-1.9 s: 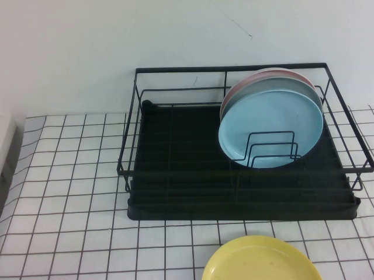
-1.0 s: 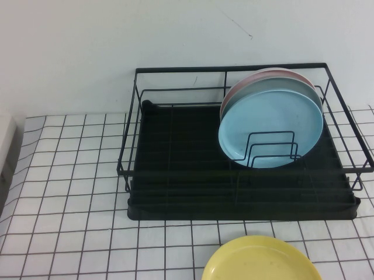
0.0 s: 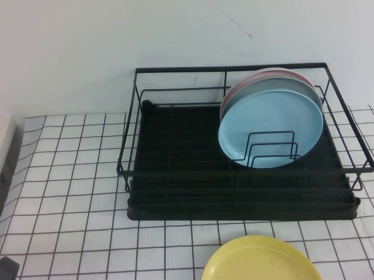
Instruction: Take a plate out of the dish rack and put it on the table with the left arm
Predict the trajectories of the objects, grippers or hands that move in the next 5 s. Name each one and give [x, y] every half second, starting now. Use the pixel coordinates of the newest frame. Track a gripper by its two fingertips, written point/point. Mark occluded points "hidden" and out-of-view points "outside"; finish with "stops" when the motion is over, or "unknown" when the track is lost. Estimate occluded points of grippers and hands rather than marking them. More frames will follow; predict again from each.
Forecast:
robot's left gripper: [12, 264]/[12, 264] [54, 254]/[54, 254] [123, 156]/[123, 156] [192, 130]/[192, 130] [213, 109]/[227, 124] [220, 110]/[233, 126] [221, 108]/[235, 123] [222, 109]/[236, 123] [229, 104]/[240, 114] [231, 100]/[240, 111] [239, 92]/[247, 106]

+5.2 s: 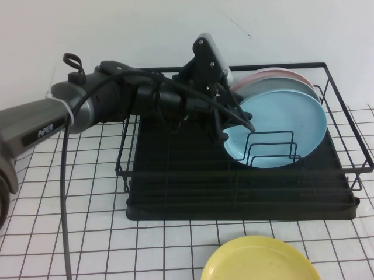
light blue plate: [275, 129] [272, 128] [270, 128] [266, 103] [271, 83] [268, 220] [282, 265] [261, 275] [261, 277] stops
robot's left gripper: [241, 104]/[249, 117] [236, 109]/[244, 121] [238, 105]/[240, 108] [236, 79]/[239, 82] [229, 53]/[232, 56] [222, 170]/[224, 172] [238, 232]/[241, 234] [223, 248]/[226, 249] [224, 248]/[228, 250] [214, 224]/[231, 236] [218, 172]/[218, 173]

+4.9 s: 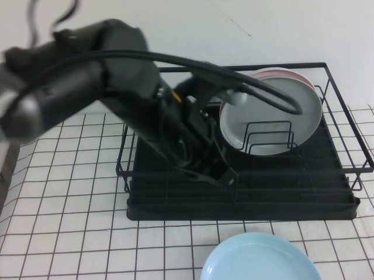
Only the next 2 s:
robot's left gripper: [224, 178]/[225, 179] [163, 191]/[164, 192] [124, 267]/[124, 267] [50, 252]/[50, 252] outside

